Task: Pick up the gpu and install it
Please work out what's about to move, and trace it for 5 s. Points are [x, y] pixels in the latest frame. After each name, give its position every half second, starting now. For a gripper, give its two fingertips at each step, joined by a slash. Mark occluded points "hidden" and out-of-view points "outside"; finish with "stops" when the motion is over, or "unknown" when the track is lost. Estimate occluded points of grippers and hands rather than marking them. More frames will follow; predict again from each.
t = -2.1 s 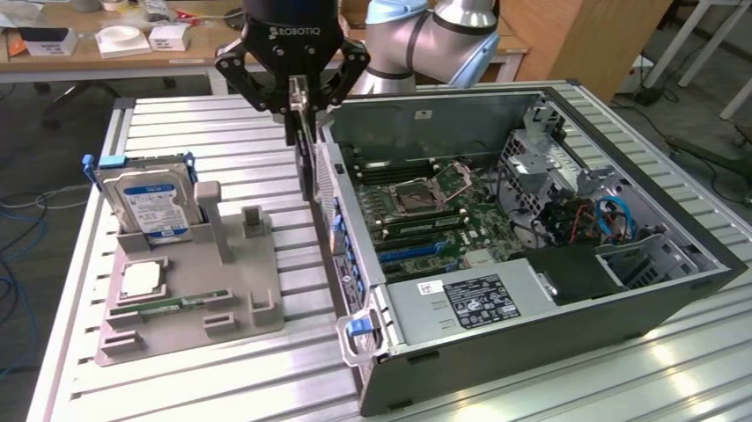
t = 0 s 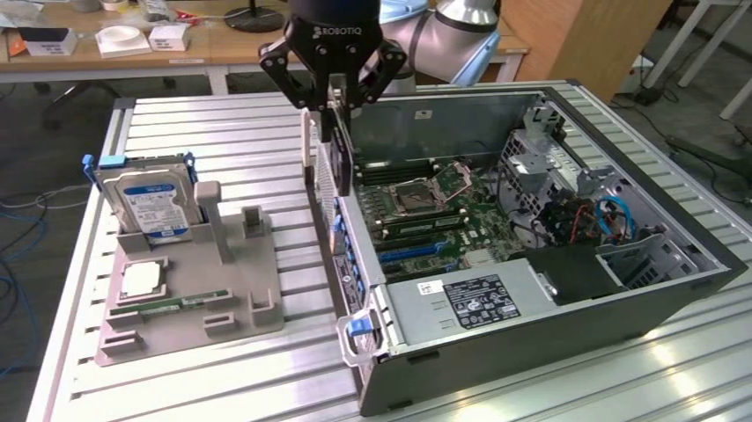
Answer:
graphics card: [338, 140] [343, 139] [348, 138] [353, 138] [358, 137] [361, 137] [365, 137] [370, 136] [374, 136] [377, 136] [381, 135]
gripper: [341, 141]/[326, 142] [346, 140]/[331, 142] [350, 140]/[335, 141] [354, 140]/[339, 141] [358, 139]/[343, 141] [362, 139]/[347, 140] [366, 138]/[351, 140] [370, 138]/[355, 140] [373, 138]/[359, 139] [377, 137]/[362, 139] [381, 137]/[366, 138]

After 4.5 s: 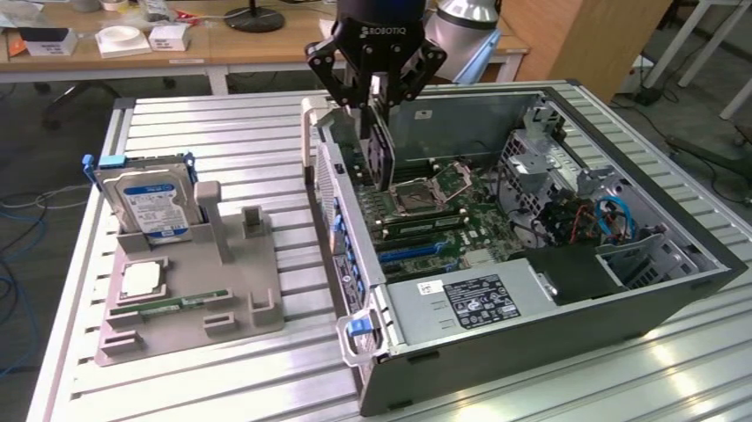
graphics card: [377, 136] [381, 135] [385, 135] [388, 134] [392, 134] [395, 134] [398, 134] [402, 133] [406, 132] [409, 132] [412, 131]
gripper: [377, 137]/[362, 139] [381, 137]/[366, 138] [384, 137]/[370, 138] [388, 136]/[373, 138] [391, 136]/[377, 137] [395, 136]/[380, 137] [398, 135]/[384, 137] [402, 135]/[387, 136] [405, 135]/[391, 136] [407, 134]/[393, 136] [411, 134]/[397, 135]

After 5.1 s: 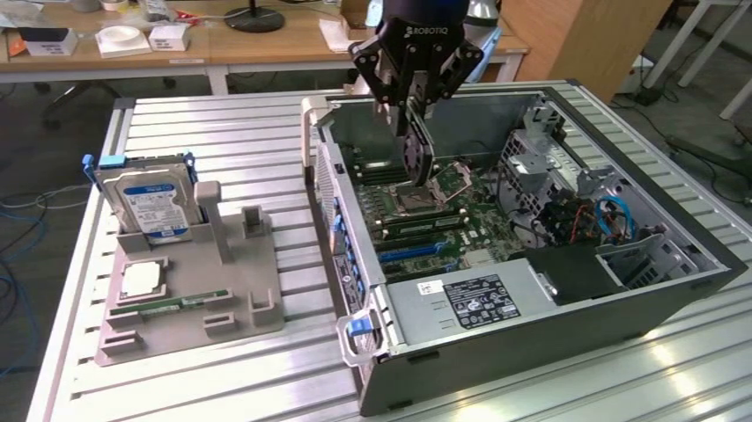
graphics card: [412, 131] [417, 131] [421, 131] [424, 130] [428, 130] [432, 130] [436, 129] [440, 128] [444, 128] [448, 127] [451, 127]
gripper: [411, 134]/[398, 135] [416, 134]/[402, 135] [419, 133]/[406, 135] [423, 133]/[409, 134] [426, 133]/[412, 134] [430, 132]/[416, 134] [435, 132]/[421, 133] [440, 131]/[427, 132] [444, 131]/[430, 132] [447, 131]/[434, 132] [451, 130]/[437, 131]

